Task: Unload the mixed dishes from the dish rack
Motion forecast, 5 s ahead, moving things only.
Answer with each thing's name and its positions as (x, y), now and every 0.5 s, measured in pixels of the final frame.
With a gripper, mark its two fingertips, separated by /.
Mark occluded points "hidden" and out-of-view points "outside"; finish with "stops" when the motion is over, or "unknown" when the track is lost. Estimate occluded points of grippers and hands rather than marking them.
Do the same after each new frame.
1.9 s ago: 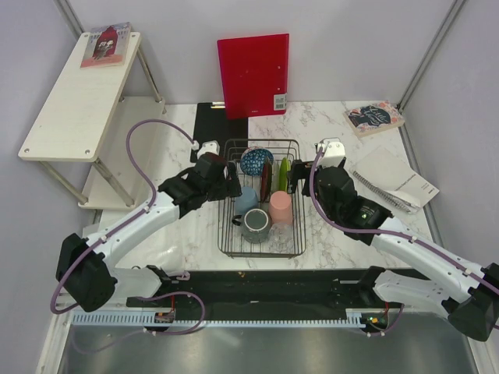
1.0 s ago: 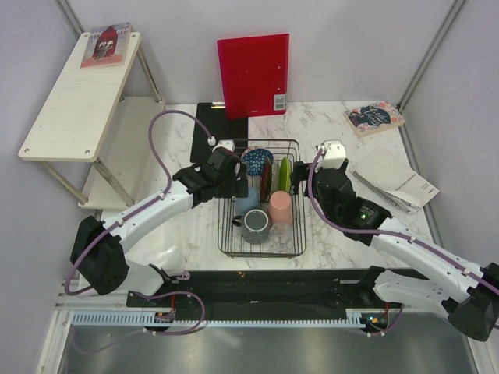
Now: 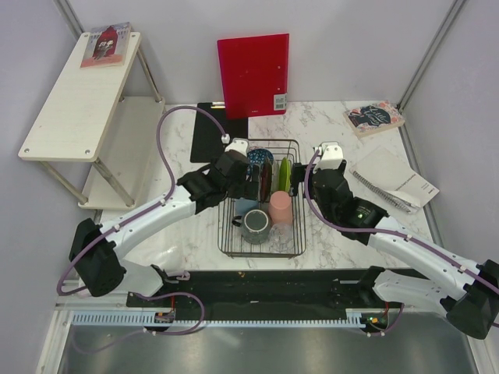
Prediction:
blue plastic cup: (246, 201) (246, 201) (246, 201) (245, 202) (236, 164) (248, 157) (249, 159) (249, 162) (254, 162) (323, 105) (336, 111)
robot's left gripper: (228, 184)/(255, 188) (233, 188)/(258, 193) (232, 193)/(257, 199) (235, 194)/(253, 197) (220, 160)/(238, 161) (238, 156)/(239, 155) (240, 157)/(235, 158) (242, 158)/(237, 159) (242, 161)/(238, 162) (225, 171)/(233, 160) (210, 187)/(224, 174)
robot's right gripper: (292, 176)/(320, 173) (294, 181)/(322, 178) (293, 181)/(321, 178) (293, 181)/(321, 178) (305, 170)/(334, 171) (297, 163)/(315, 161) (287, 164)/(295, 160) (263, 166)/(271, 162) (272, 157)/(272, 157) (338, 111)/(338, 111) (349, 116)/(349, 116)

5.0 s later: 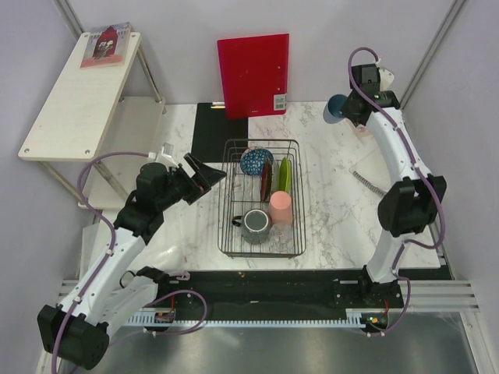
blue plastic cup: (336, 109) (337, 134) (337, 140) stops
pink plastic cup: (281, 208) (281, 208) (281, 208) (281, 208) (281, 208) (281, 208) (281, 208) (281, 208) (274, 192) (282, 186) (268, 184)
robot's left gripper: (210, 186)/(225, 173) (209, 195)/(225, 182) (210, 198)/(227, 185) (209, 198)/(227, 186) (214, 194)/(235, 188) (226, 194)/(249, 193) (221, 194)/(244, 193) (219, 197)/(242, 196) (217, 197)/(241, 196) (216, 186)/(235, 184) (240, 186)/(244, 189)
robot's right gripper: (349, 115)/(349, 115) (350, 139)/(350, 139) (343, 142)/(351, 146) (338, 120)/(352, 130) (296, 157)/(318, 158) (285, 192)/(307, 186) (270, 206)/(295, 195) (274, 205)/(290, 198) (271, 191)/(289, 183) (295, 179)/(311, 176) (274, 179)/(287, 174)

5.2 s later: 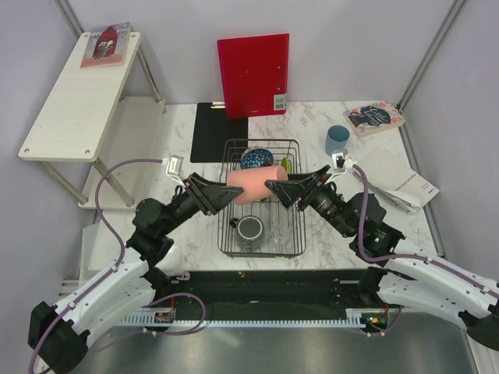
pink plastic cup: (257, 184) (248, 187) (210, 143) (183, 137) (172, 149) stops
robot's left gripper: (240, 185)/(242, 188) (237, 188)/(237, 188) (205, 130)/(205, 130) (193, 137)/(193, 137) (180, 140)/(181, 140) (183, 149)/(186, 148) (172, 135)/(190, 128) (227, 148)/(255, 146) (240, 203)/(264, 208) (244, 220)/(268, 228) (244, 223)/(268, 231)
robot's right gripper: (267, 181)/(278, 175) (265, 184)/(280, 177) (308, 164)/(334, 168) (309, 171)/(338, 175) (308, 174)/(338, 177) (304, 176)/(334, 179) (302, 178)/(331, 179) (306, 176)/(335, 177) (307, 190)/(336, 189) (305, 193)/(333, 192) (305, 194)/(333, 193)

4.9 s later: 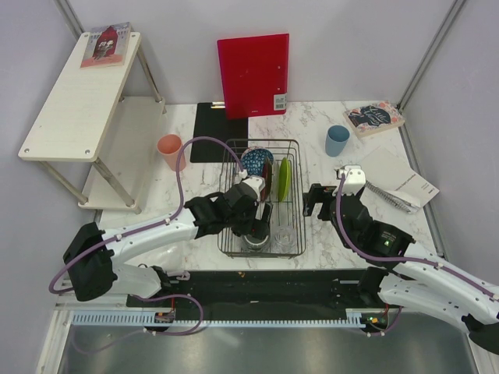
dark grey mug: (254, 235) (253, 235) (252, 235) (252, 235) (252, 235) (251, 234) (251, 230) (257, 207) (263, 182) (266, 173) (266, 172)
robot's left gripper: (244, 223)/(268, 232) (241, 223)/(264, 234) (237, 219)/(256, 237) (247, 223)/(262, 245) (250, 224)/(265, 246) (251, 223)/(265, 244) (242, 214)/(257, 235) (241, 197)/(261, 213) (250, 178)/(258, 185) (258, 164)/(253, 168) (258, 166)/(250, 171)
robot's right gripper: (305, 194)/(333, 193) (305, 195)/(333, 194) (305, 199)/(333, 197) (306, 200)/(334, 198) (305, 200)/(333, 199) (304, 201)/(332, 200) (303, 202)/(331, 200) (308, 194)/(335, 195) (314, 187)/(337, 190) (305, 191)/(319, 187) (277, 187)/(289, 178)

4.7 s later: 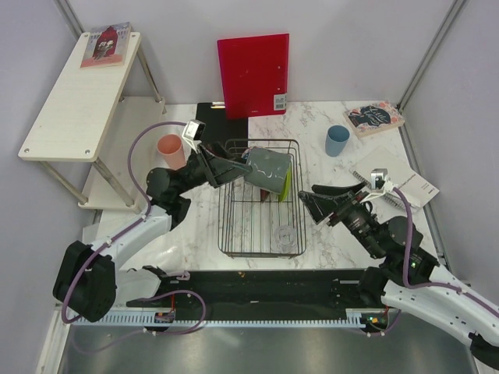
dark grey mug: (267, 170) (265, 172) (264, 175) (265, 174) (264, 174) (274, 178) (313, 167) (340, 156) (334, 157) (338, 164) (338, 167)
robot's left gripper: (259, 164)/(252, 167) (258, 168)/(250, 172) (257, 169)/(248, 172) (259, 171)/(251, 172) (259, 169)/(249, 169) (250, 157)/(256, 152) (216, 167)/(232, 155) (209, 182)/(228, 169) (210, 193)/(229, 181) (212, 199)/(231, 187) (212, 201)/(231, 190)
robot's right gripper: (299, 192)/(311, 185) (270, 184)/(284, 175) (278, 168)/(279, 167) (270, 169)/(274, 167) (273, 168)/(273, 168) (286, 172)/(286, 172) (324, 152)/(324, 152) (352, 166)/(352, 166) (346, 162)/(346, 162) (351, 172)/(351, 172) (344, 168)/(353, 174)

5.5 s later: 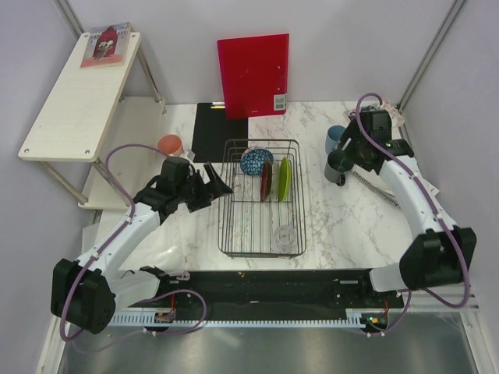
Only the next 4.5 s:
clear drinking glass: (285, 238) (285, 238) (285, 238) hidden hidden hidden hidden hidden (263, 209) (256, 182)
robot's left gripper: (211, 202)/(231, 191) (228, 200)/(249, 200) (265, 223)/(288, 238) (273, 223)/(296, 238) (273, 221)/(296, 236) (273, 224)/(296, 239) (274, 231)/(294, 245) (268, 229)/(285, 240) (252, 201)/(258, 214) (255, 181)/(251, 178)
robot's right gripper: (337, 149)/(356, 161) (310, 170)/(330, 173) (312, 182)/(332, 182) (310, 183)/(330, 184) (309, 182)/(329, 183) (308, 184)/(328, 185) (308, 184)/(328, 185) (310, 183)/(329, 184) (315, 183)/(331, 185) (302, 184)/(311, 179)

